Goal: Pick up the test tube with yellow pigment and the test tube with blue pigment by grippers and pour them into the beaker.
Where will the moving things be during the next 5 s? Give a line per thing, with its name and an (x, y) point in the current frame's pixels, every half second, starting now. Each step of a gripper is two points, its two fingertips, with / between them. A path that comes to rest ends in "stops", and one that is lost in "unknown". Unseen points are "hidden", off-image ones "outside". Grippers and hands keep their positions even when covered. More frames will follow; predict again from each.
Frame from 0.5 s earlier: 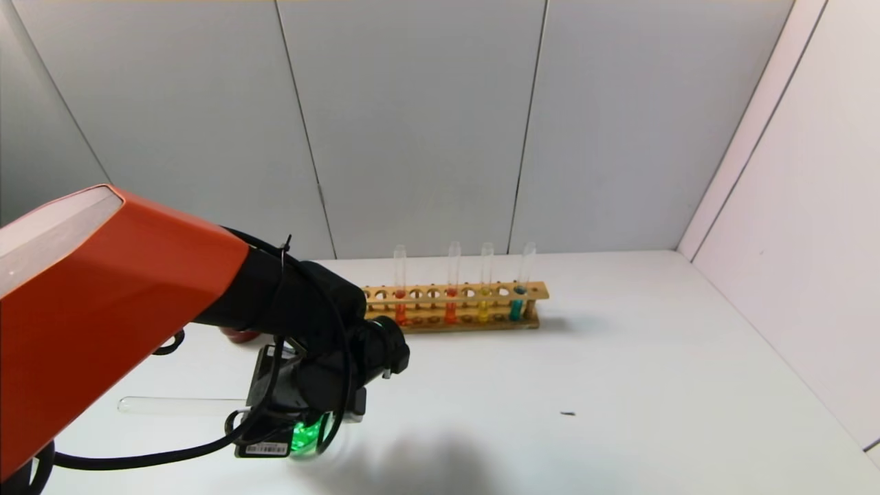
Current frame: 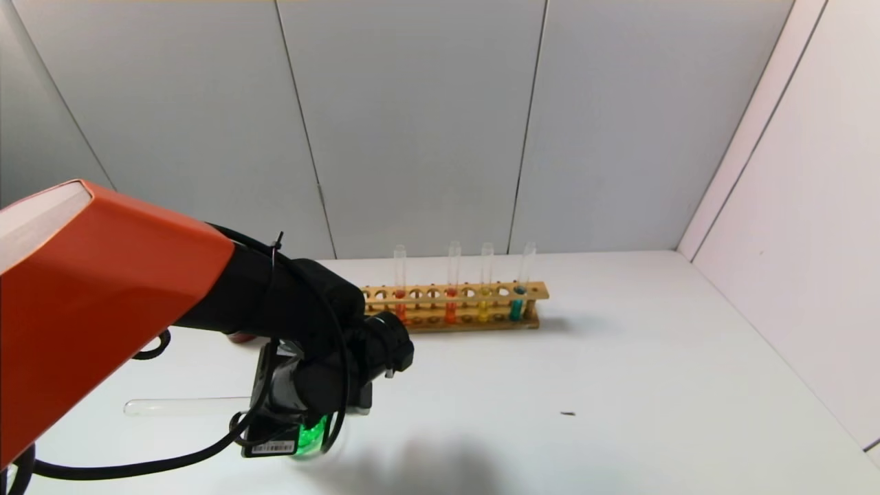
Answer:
test tube with yellow pigment: (221, 406) (233, 407) (245, 408) (237, 356) (196, 281) (191, 237) (202, 235) (216, 241) (226, 261) (229, 280) (233, 284)
robot's left gripper: (259, 400)/(257, 413) (259, 407)/(259, 420) (275, 391)/(282, 400) (266, 322)/(277, 327) (203, 249)/(217, 252) (188, 202)/(201, 204) (198, 196)/(210, 197) (213, 212)/(224, 213) (227, 230)/(237, 230) (229, 249)/(239, 249) (213, 258)/(239, 258)

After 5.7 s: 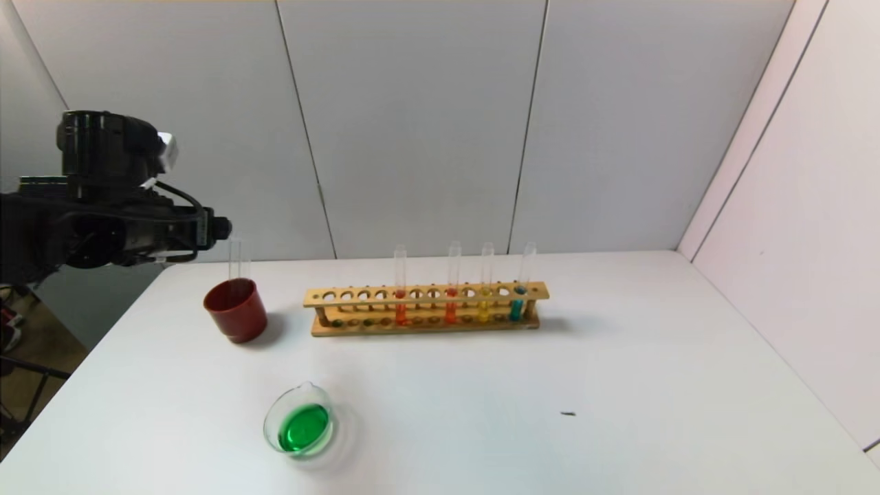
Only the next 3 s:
robot's left gripper: (152, 228)/(228, 229) (57, 216)/(160, 217) outside/(26, 289) outside outside outside outside

